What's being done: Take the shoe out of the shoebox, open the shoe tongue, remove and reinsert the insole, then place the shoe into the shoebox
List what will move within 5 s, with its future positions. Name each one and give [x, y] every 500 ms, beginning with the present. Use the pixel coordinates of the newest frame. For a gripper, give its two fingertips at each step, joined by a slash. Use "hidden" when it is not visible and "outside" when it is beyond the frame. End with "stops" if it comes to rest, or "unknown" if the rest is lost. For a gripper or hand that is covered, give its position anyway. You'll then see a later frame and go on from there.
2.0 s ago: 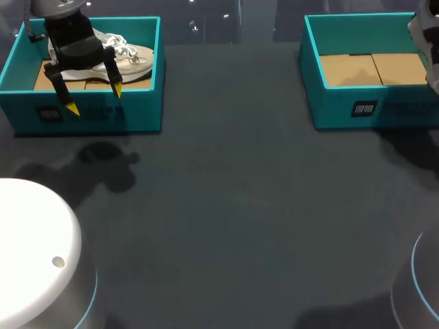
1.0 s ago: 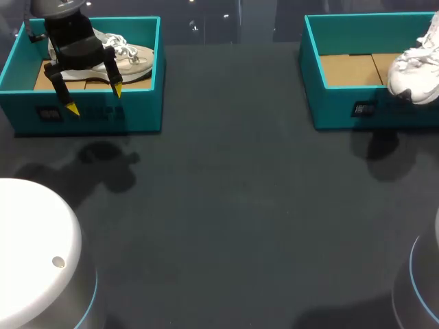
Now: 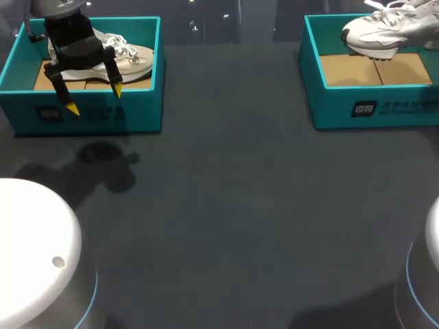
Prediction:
white sneaker: [398, 30] [396, 32] [390, 47] [391, 45] [390, 57] [388, 69] [387, 80] [386, 84] stops
robot's right gripper: outside outside outside outside outside outside outside [432, 86]/[438, 85] [428, 90]/[436, 88] [423, 91]/[437, 89] [417, 83]/outside

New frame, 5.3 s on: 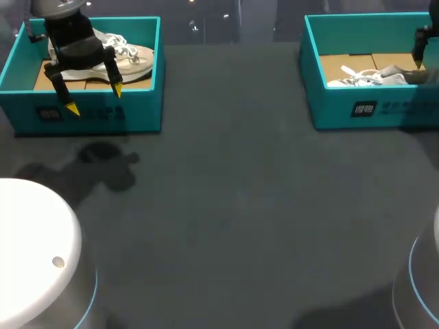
robot's left gripper: [114, 98]/[79, 114] [114, 98]/[79, 114] [114, 98]/[79, 114] [99, 73]/[64, 89] [71, 44]/[34, 55] [66, 29]/[31, 39] [60, 24]/[24, 29] [59, 19]/[25, 24] [61, 30]/[28, 31] [64, 36]/[32, 33] [68, 45]/[38, 42]
robot's right gripper: [419, 67]/outside [424, 50]/outside [430, 43]/outside stops

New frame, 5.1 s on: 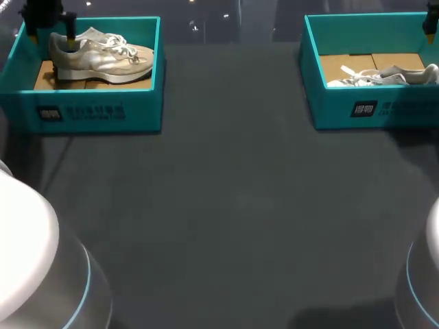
beige and white sneaker: [99, 58] [99, 58] [99, 58] [98, 55] [97, 52] [95, 46] [89, 30] [81, 13] [64, 3] [67, 5] [93, 40]
robot's left gripper: [68, 46]/[39, 44] [68, 53]/[43, 51] [65, 58]/[43, 56] [62, 61]/[49, 60] [55, 59]/[49, 58] [48, 48]/[42, 47] [40, 32]/[34, 32] [28, 6]/[21, 6] outside outside [22, 39]/[13, 38]

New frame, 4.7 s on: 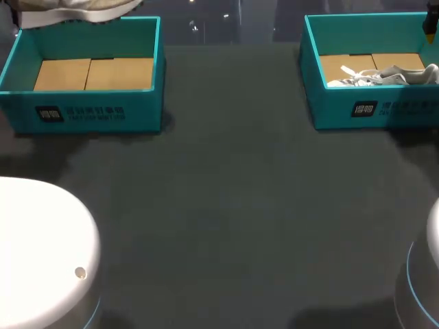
beige and white sneaker: [75, 8] [104, 62] [139, 111] [184, 154] [223, 190] [241, 200] [250, 207] stops
robot's left gripper: [9, 2]/[1, 2] [31, 64]/[21, 63] [69, 121]/[59, 120] [120, 156]/[111, 154] [149, 173]/[141, 171] [173, 190]/[165, 189] [185, 199]/[178, 198] [187, 203]/[180, 202] [197, 200]/[175, 199] [191, 172]/[150, 179] [166, 158]/[126, 174]

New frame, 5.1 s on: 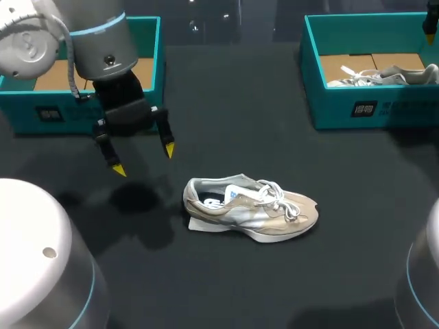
robot's left gripper: [165, 158]/[126, 175] [149, 149]/[119, 176] [143, 156]/[121, 185] [135, 163]/[118, 191] [133, 165]/[118, 193] [139, 173]/[129, 201] [143, 178]/[134, 207] [162, 182]/[154, 212] [177, 186]/[171, 216] [188, 188]/[184, 218] [195, 192]/[191, 221]

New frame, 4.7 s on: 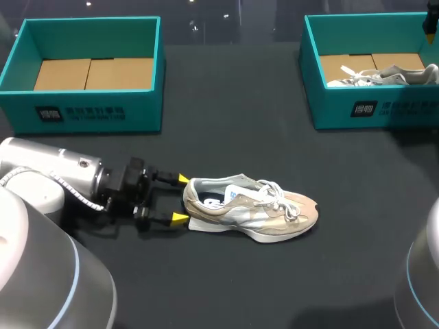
robot's left gripper: [191, 189]/[188, 219] [199, 191]/[195, 221] [206, 192]/[203, 222] [211, 194]/[207, 225] stops
robot's right gripper: [430, 44]/outside [430, 44]/outside [430, 44]/outside [430, 44]/outside [430, 44]/outside [430, 44]/outside [430, 44]/outside [430, 44]/outside [417, 44]/outside [379, 60]/[419, 59] [358, 68]/[400, 67]

